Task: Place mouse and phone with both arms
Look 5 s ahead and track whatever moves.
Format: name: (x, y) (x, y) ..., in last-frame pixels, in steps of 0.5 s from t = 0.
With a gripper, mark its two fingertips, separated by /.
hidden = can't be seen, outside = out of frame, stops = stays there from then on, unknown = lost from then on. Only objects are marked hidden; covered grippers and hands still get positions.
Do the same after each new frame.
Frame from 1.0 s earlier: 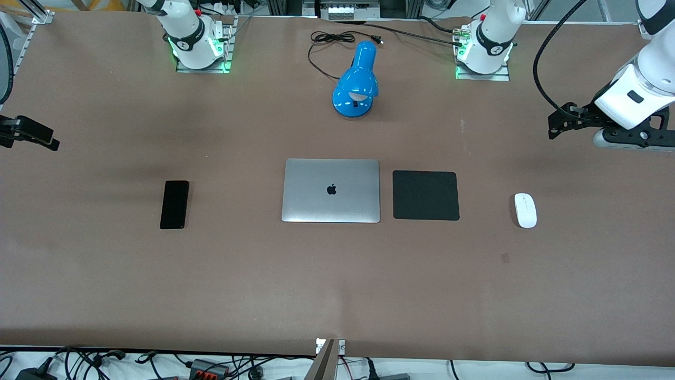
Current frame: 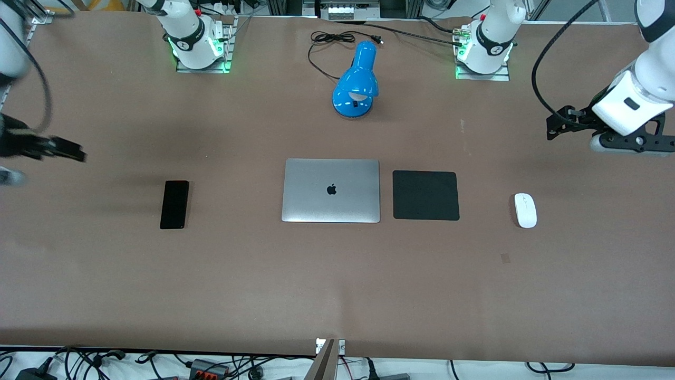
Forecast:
black smartphone: (175, 205) (175, 205) (175, 205) (175, 205) (175, 205) (175, 205) (175, 205) (184, 208) (226, 210) (247, 206) (249, 206)
white computer mouse: (525, 210) (525, 210) (525, 210) (525, 210) (524, 210) (526, 212) (534, 201) (504, 187) (446, 189) (430, 196) (429, 197)
robot's left gripper: (549, 137)/(590, 139) (543, 157)/(579, 158) (532, 209)/(564, 211) (515, 216)/(543, 218) (511, 210)/(534, 212) (515, 213)/(533, 215) (529, 200)/(549, 202) (491, 185)/(514, 186) (433, 191)/(453, 192) (420, 196)/(438, 197) (418, 198)/(437, 199)
robot's right gripper: (45, 157)/(83, 158) (123, 197)/(155, 196) (152, 201)/(179, 203) (164, 201)/(190, 201) (163, 199)/(189, 200) (163, 199)/(189, 199) (164, 199)/(189, 199) (168, 205)/(190, 205) (220, 204)/(241, 204) (238, 201)/(260, 201) (238, 201)/(262, 201)

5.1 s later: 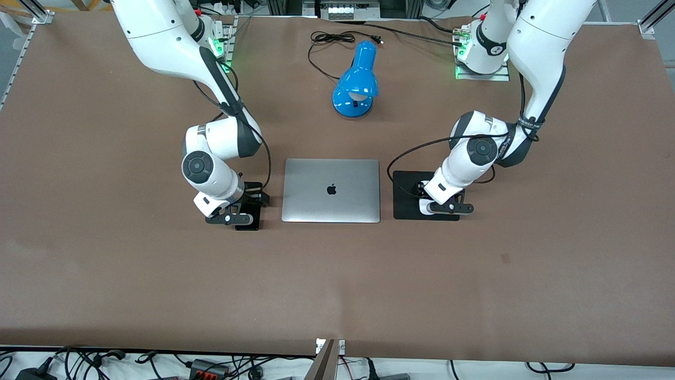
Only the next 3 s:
robot's left gripper: (417, 198)/(439, 199) (432, 203)/(462, 203) (482, 167)/(520, 167) (536, 157)/(577, 159) (575, 146)/(616, 146) (565, 140)/(607, 141) (547, 137)/(590, 141)
robot's right gripper: (237, 204)/(263, 204) (191, 232)/(219, 238) (106, 209)/(135, 221) (44, 145)/(78, 159) (40, 145)/(76, 157) stops

